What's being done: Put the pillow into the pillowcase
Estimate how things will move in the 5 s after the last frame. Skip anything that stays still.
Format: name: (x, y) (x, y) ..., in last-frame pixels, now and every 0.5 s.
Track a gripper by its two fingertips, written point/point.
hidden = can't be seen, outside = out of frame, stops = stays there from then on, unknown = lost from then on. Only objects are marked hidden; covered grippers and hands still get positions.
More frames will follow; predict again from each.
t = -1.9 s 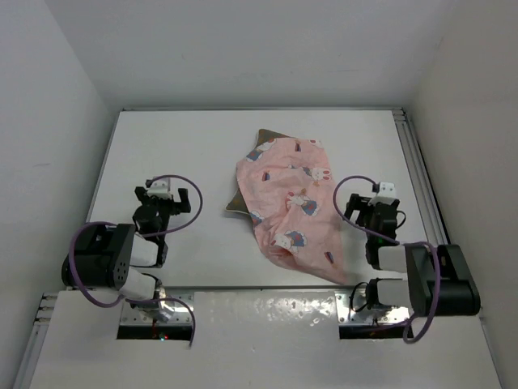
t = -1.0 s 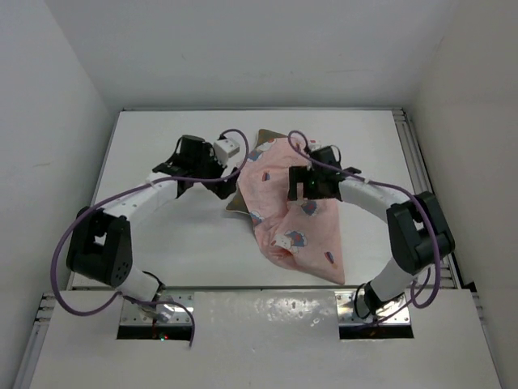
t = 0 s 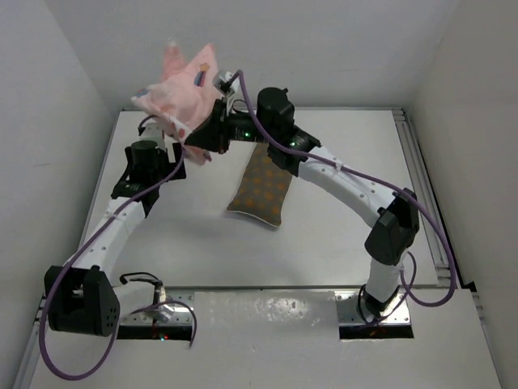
pink patterned pillowcase: (183, 102) (194, 192) (195, 192) (196, 189) (193, 194) (199, 193) (245, 182) (259, 181) (263, 179) (254, 201) (247, 223)
brown pillow with orange dots: (265, 179) (265, 179) (273, 183) (309, 191) (329, 192) stops
robot's left gripper: (148, 166)/(180, 164) (166, 171)/(170, 172) (160, 203)/(186, 212) (181, 208)/(193, 213) (201, 148)/(223, 162) (146, 168)/(177, 172) (154, 176)/(182, 182) (155, 178)/(183, 185) (155, 182)/(184, 189) (153, 187)/(183, 191) (172, 186)/(198, 198)
robot's right gripper: (187, 138)/(187, 137) (233, 161)/(250, 158) (260, 182)/(282, 181) (314, 192)/(323, 194) (264, 177)/(290, 173) (245, 186)/(245, 186) (266, 135)/(274, 133) (269, 149)/(292, 149) (225, 170)/(251, 172) (227, 195)/(227, 195) (258, 222)/(274, 201)

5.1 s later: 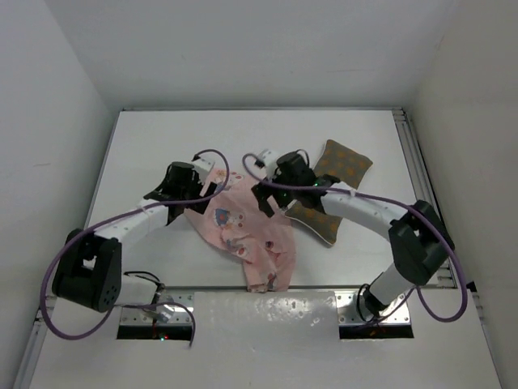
pink patterned pillowcase: (247, 224) (244, 223) (242, 222) (241, 222) (241, 219) (240, 208) (213, 184) (212, 183) (212, 183) (213, 183) (221, 176)
brown pillow with orange dots: (329, 192) (329, 192) (329, 192) (329, 192) (328, 190) (323, 179) (286, 169) (311, 183) stops
robot's left gripper: (178, 187)/(203, 200) (194, 190)/(203, 197) (170, 174)/(182, 179) (246, 206)/(247, 232) (243, 234)/(240, 255) (238, 209)/(239, 210) (205, 205)/(208, 212) (220, 191)/(227, 211) (217, 201)/(218, 204) (223, 180)/(224, 181) (227, 177)/(228, 178)
robot's right gripper: (260, 209)/(279, 190) (252, 191)/(254, 191) (206, 136)/(227, 133) (317, 159)/(343, 167) (326, 187)/(353, 196) (324, 183)/(325, 184) (290, 168)/(291, 168) (287, 172)/(307, 170) (252, 203)/(268, 204) (248, 208)/(249, 208) (268, 156)/(281, 162)

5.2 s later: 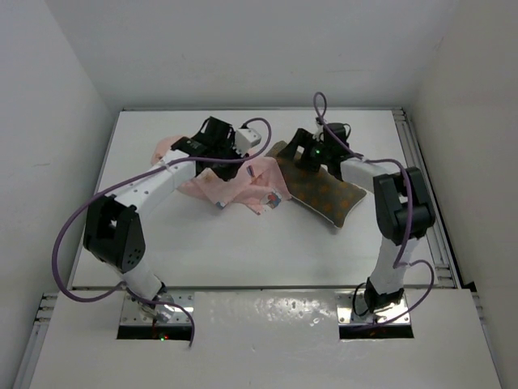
pink patterned pillowcase: (223, 174) (219, 172) (219, 172) (220, 171) (222, 173) (223, 178) (216, 178) (210, 178) (207, 175) (211, 170) (221, 169)
brown pillow with orange dots: (312, 184) (312, 184) (312, 184) (312, 182) (322, 190) (333, 204) (308, 207) (282, 220) (275, 218) (278, 209) (283, 202)
robot's left gripper: (232, 171)/(237, 176) (232, 174)/(244, 198) (232, 186)/(233, 188) (236, 165)/(236, 166) (231, 182)/(232, 184) (234, 186)/(235, 187) (240, 179)/(241, 180) (237, 181)/(238, 182) (233, 186)/(234, 187) (229, 205)/(229, 206) (218, 188)/(219, 189)
robot's right gripper: (278, 155)/(295, 163) (297, 166)/(316, 174) (312, 153)/(336, 158) (286, 162)/(306, 162) (305, 169)/(307, 169) (328, 178)/(330, 178) (294, 189)/(296, 189) (262, 210)/(264, 209) (252, 203)/(254, 202) (260, 183)/(262, 183) (270, 171)/(271, 171)

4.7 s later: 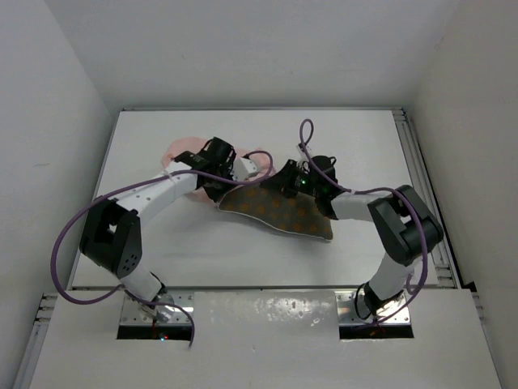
pink patterned pillowcase: (212, 168) (225, 170) (227, 176) (227, 183) (225, 183) (217, 182) (214, 180) (215, 178) (213, 184) (211, 191) (214, 195)
brown pillow with orange dots: (278, 207) (286, 199) (287, 202) (280, 206) (280, 207) (277, 204) (276, 203) (276, 203) (279, 201) stops
robot's left gripper: (221, 195)/(221, 197) (223, 190)/(223, 191) (239, 212)/(239, 213) (247, 189)/(257, 198) (256, 189)/(257, 190) (263, 165)/(271, 176) (232, 171)/(239, 178) (225, 202)/(241, 216) (235, 198)/(236, 199) (253, 202)/(254, 203) (252, 201)/(254, 202)
robot's right gripper: (263, 182)/(264, 183) (275, 171)/(276, 171) (272, 179)/(274, 179) (261, 190)/(263, 190) (258, 190)/(260, 189) (254, 184)/(258, 184) (284, 185)/(302, 179) (271, 196)/(292, 185) (274, 197)/(275, 197) (277, 183)/(278, 183) (278, 179)/(278, 180)

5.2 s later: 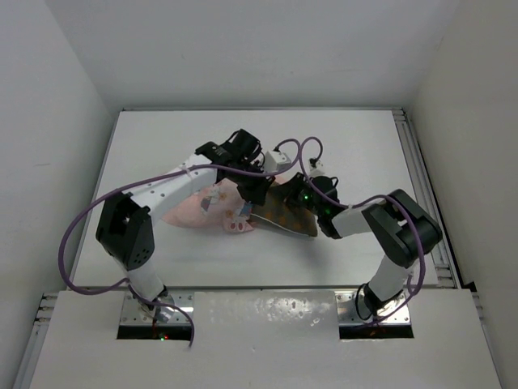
pink patterned pillowcase: (217, 199) (214, 196) (216, 189) (220, 184) (226, 190) (235, 190) (234, 193) (226, 198) stops
robot's left gripper: (264, 203)/(265, 205) (246, 182)/(256, 192) (239, 186)/(242, 189) (261, 169)/(262, 170) (271, 173)/(272, 174) (265, 175)/(265, 177) (273, 182)/(275, 186) (253, 184)/(255, 189) (273, 235)/(267, 253) (271, 246)/(269, 253) (281, 241)/(280, 243)
robot's right gripper: (271, 189)/(272, 189) (266, 189)/(267, 189) (264, 192)/(264, 192) (259, 193)/(260, 193) (263, 184)/(264, 183) (274, 174)/(275, 174) (270, 182)/(272, 182) (289, 182)/(292, 182) (312, 190)/(330, 194) (304, 197)/(323, 205) (297, 215)/(299, 216)

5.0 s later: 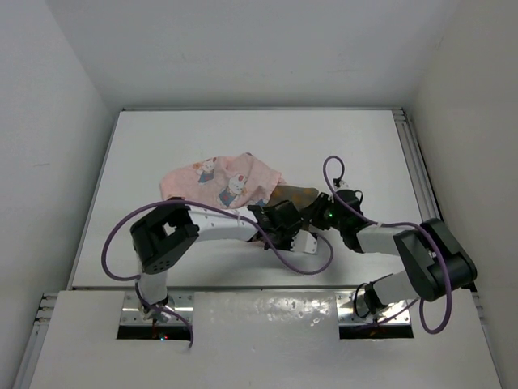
pink patterned pillowcase: (227, 196) (224, 197) (222, 201) (223, 200) (242, 198) (258, 186) (255, 165) (257, 168) (254, 175) (244, 175) (263, 199)
brown pillow with orange dots: (274, 206) (272, 207) (269, 209) (267, 209) (279, 197) (289, 176) (286, 156) (288, 154) (293, 160) (297, 168) (308, 174)
robot's left gripper: (280, 242)/(280, 243) (268, 207)/(271, 218) (254, 176)/(267, 194) (253, 188)/(254, 189) (284, 194)/(284, 195) (296, 162)/(296, 163) (300, 142)/(301, 143) (306, 138)/(307, 139) (298, 142)/(298, 143) (292, 138)/(293, 139) (289, 143)/(290, 144)
robot's right gripper: (297, 214)/(300, 216) (293, 213)/(295, 214) (289, 220)/(291, 221) (287, 220)/(289, 221) (287, 205)/(289, 205) (301, 163)/(304, 163) (291, 146)/(294, 146) (290, 152)/(293, 151) (288, 151)/(290, 150) (286, 182)/(311, 177) (319, 185)/(346, 183)

